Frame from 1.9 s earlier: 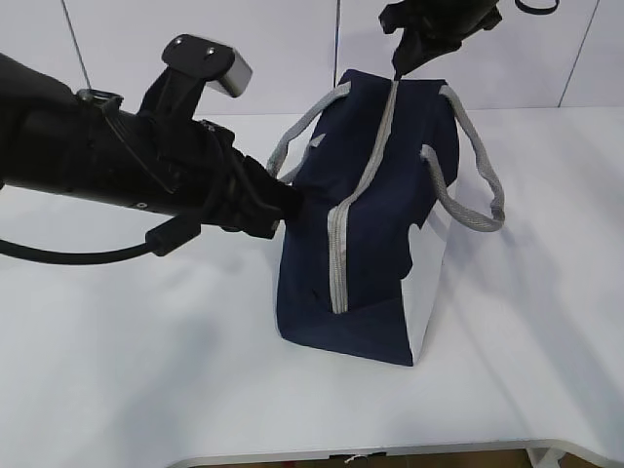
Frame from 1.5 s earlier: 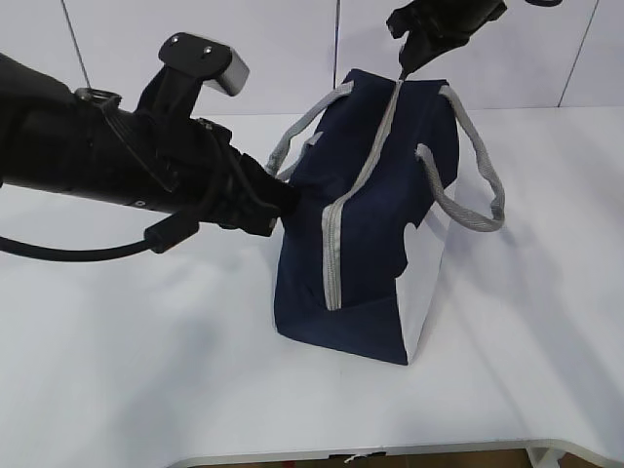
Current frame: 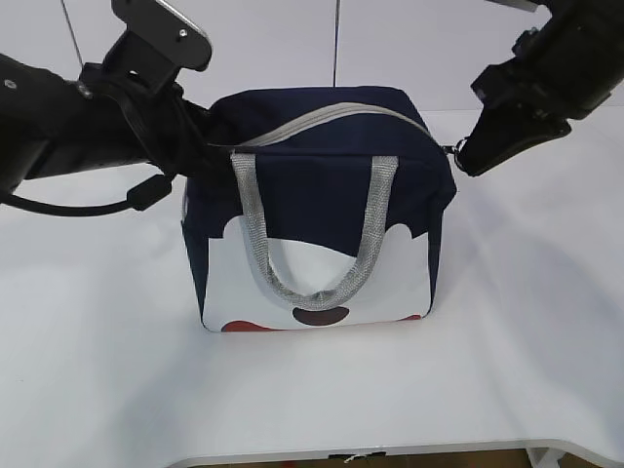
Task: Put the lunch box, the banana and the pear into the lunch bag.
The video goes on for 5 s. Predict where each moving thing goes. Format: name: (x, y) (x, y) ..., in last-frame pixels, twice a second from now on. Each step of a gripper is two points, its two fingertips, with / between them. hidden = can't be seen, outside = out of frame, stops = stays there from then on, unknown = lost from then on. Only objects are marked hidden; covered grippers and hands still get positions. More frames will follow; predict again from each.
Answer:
robot's right gripper: (460, 167)/(461, 167) (462, 170)/(464, 170) (482, 166)/(483, 166) (494, 156)/(496, 157) (487, 156)/(489, 157) (478, 152)/(479, 153) (497, 152)/(499, 153) (487, 188)/(489, 189) (469, 228)/(471, 229) (455, 215)/(459, 216) (448, 170)/(480, 172)

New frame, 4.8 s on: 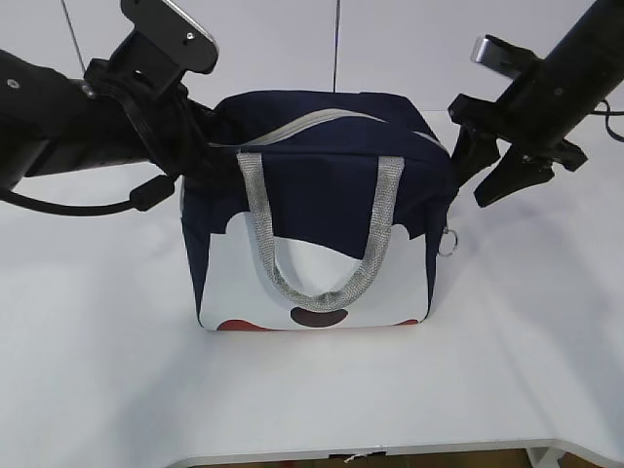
robot's left gripper: (221, 121)/(221, 121) (221, 120)/(221, 120) (228, 115)/(228, 115) (230, 110)/(234, 116) (228, 97)/(247, 129) (189, 92)/(195, 138) (88, 59)/(88, 116) outside outside outside outside
robot's right gripper: (440, 189)/(473, 199) (468, 156)/(490, 143) (481, 163)/(486, 136) (482, 148)/(485, 119) (482, 148)/(485, 119) (490, 106)/(495, 75) (520, 40)/(527, 2) outside outside outside outside

